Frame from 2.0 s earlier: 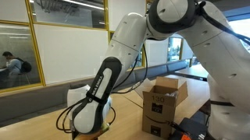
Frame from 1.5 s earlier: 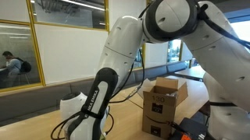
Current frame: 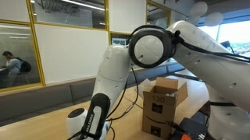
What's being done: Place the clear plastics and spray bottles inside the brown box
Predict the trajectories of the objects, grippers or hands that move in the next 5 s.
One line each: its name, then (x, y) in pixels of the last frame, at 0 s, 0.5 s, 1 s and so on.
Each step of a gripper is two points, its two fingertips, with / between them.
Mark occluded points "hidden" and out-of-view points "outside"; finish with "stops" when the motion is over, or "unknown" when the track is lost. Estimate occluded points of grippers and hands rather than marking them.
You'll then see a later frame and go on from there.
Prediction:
crumpled clear plastic: hidden hidden (104, 130) (117, 105) (131, 84) (146, 75) (161, 75) (171, 82) (170, 90) hidden (162, 94)
gripper: outside outside (101, 133)/(99, 133) (117, 103)/(115, 103) (131, 82)/(129, 83) (145, 73)/(143, 74) (161, 73)/(159, 74) (173, 81)/(171, 81) (172, 92)/(170, 92) (169, 102)/(166, 102) (168, 98)/(158, 99)

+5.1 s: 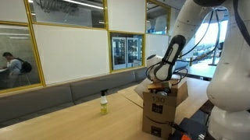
gripper: (168, 97)/(157, 98) (162, 85)/(151, 86) (150, 75)/(140, 77) (141, 77)/(130, 79) (129, 90)/(119, 91) (122, 91)/(113, 91) (118, 88)/(109, 87) (113, 88)/(105, 86) (111, 91)/(103, 89) (110, 93)/(103, 91) (110, 95)/(103, 94)

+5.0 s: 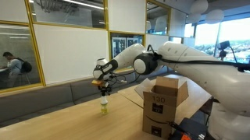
spray bottle with yellow label: (104, 103) (106, 103) (107, 103) (111, 91) (120, 80) (133, 72) (147, 62) (156, 65) (163, 72) (170, 78) hidden
brown cardboard box: (161, 107) (161, 107) (161, 107) (161, 107) (161, 107) (161, 107) (161, 107) (161, 107) (161, 107) (161, 107) (166, 106)
gripper: (110, 95)/(103, 94) (108, 95)/(105, 95) (109, 95)/(106, 94) (112, 85)/(110, 85) (120, 73)/(117, 73) (133, 64)/(130, 65) (145, 52)/(142, 53) (160, 49)/(156, 51) (166, 58)/(161, 59) (169, 68)/(165, 69) (175, 69)/(166, 71)

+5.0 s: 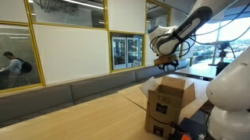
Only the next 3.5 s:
gripper: (175, 69)/(166, 71) (177, 68)/(165, 71) (185, 59)/(172, 64) (192, 54)/(177, 60) (186, 64)/(171, 66) (166, 68)/(153, 67) (161, 73)/(150, 74) (163, 73)/(151, 75)

